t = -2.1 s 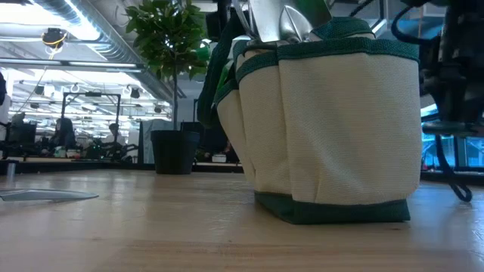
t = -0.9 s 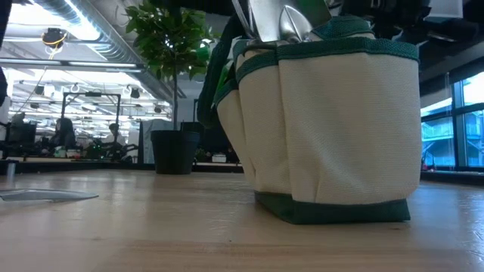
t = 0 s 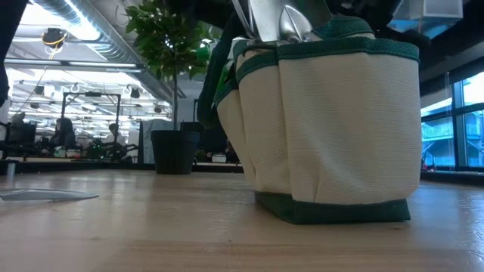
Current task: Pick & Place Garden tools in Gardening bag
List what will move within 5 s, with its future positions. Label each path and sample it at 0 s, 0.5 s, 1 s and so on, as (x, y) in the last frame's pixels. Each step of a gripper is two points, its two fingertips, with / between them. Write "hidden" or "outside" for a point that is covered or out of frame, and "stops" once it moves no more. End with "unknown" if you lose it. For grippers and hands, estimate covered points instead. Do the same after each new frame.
left gripper: (333, 34)/(321, 42) (337, 34)/(325, 42) (337, 34)/(325, 42) (337, 34)/(328, 40) (337, 27)/(329, 32) (337, 14)/(329, 19) outside outside outside outside outside
right gripper: (357, 33)/(368, 37) (355, 33)/(367, 37) (350, 33)/(361, 37) (346, 32)/(360, 36) (343, 24)/(362, 28) (340, 9)/(367, 14) outside outside outside outside outside

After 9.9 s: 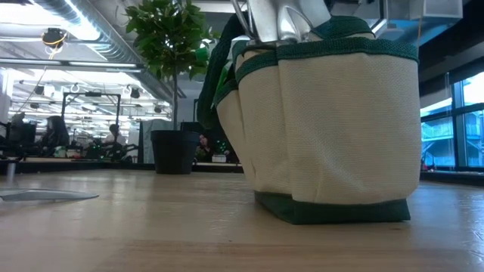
dark pruning shears: hidden hidden hidden (371, 0) (346, 3) (332, 6) (328, 4) (337, 2) (335, 4) (336, 9) (341, 23)
left gripper: outside outside outside outside outside outside outside outside outside (337, 9)/(325, 14) (346, 22)/(332, 26)

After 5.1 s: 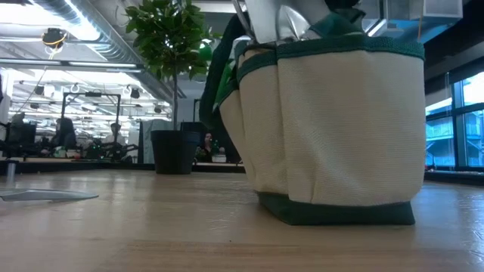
beige canvas gardening bag with green trim: (321, 119) (324, 119) (339, 120) (351, 121) stops
green and white spray bottle: (250, 116) (251, 115) (257, 112) (262, 110) stops
wide steel trowel: (295, 66) (300, 66) (322, 64) (350, 64) (354, 65) stops
steel hand rake: (262, 66) (265, 66) (283, 63) (310, 63) stops
dark pruning shears: (342, 26) (354, 39) hidden hidden hidden hidden hidden hidden hidden hidden hidden
left gripper: (348, 25)/(334, 29) (361, 32)/(346, 36) (355, 43)/(340, 47) (352, 49)/(336, 53) (352, 48)/(332, 52) (353, 45)/(326, 48) (348, 46)/(318, 50) (332, 64)/(302, 67) (329, 60)/(299, 64) outside outside

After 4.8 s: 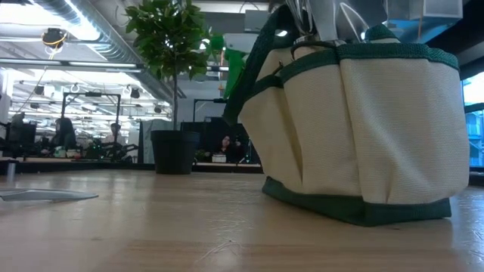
beige canvas gardening bag with green trim: (352, 121) (352, 121) (352, 121) (352, 121) (352, 121) (352, 121) (352, 121) (357, 121) (361, 121) (365, 120) (372, 119)
green and white spray bottle: (264, 110) (264, 110) (264, 110) (264, 110) (264, 110) (264, 110) (264, 110) (267, 109) (268, 109) (270, 108) (274, 107)
wide steel trowel: (354, 65) (354, 65) (354, 65) (354, 65) (354, 65) (354, 65) (354, 65) (362, 65) (367, 64) (377, 64) (395, 64)
steel hand rake: (313, 63) (313, 63) (313, 63) (313, 63) (313, 63) (313, 63) (313, 63) (320, 62) (325, 62) (334, 61) (349, 61)
right gripper: outside outside outside (431, 49)/(452, 60) (395, 52)/(420, 60) (358, 38)/(385, 42) (352, 46)/(376, 50) (360, 59)/(381, 63) (369, 64)/(386, 68) (378, 64)/(393, 68) (391, 64)/(406, 68)

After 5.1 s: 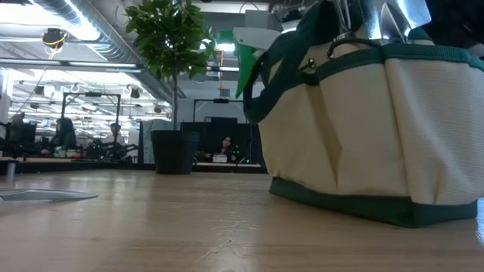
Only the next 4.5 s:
beige canvas gardening bag with green trim: (374, 119) (377, 118) (380, 118) (382, 118) (386, 118) stops
wide steel trowel: (399, 64) (406, 64) (414, 64) (416, 66) (423, 65) stops
steel hand rake: (352, 60) (359, 60) (365, 60) (367, 61) (373, 60) stops
right gripper: (393, 64)/(408, 68) (400, 64)/(415, 68) (407, 64)/(422, 68) (411, 67)/(426, 71) (415, 65)/(430, 69) stops

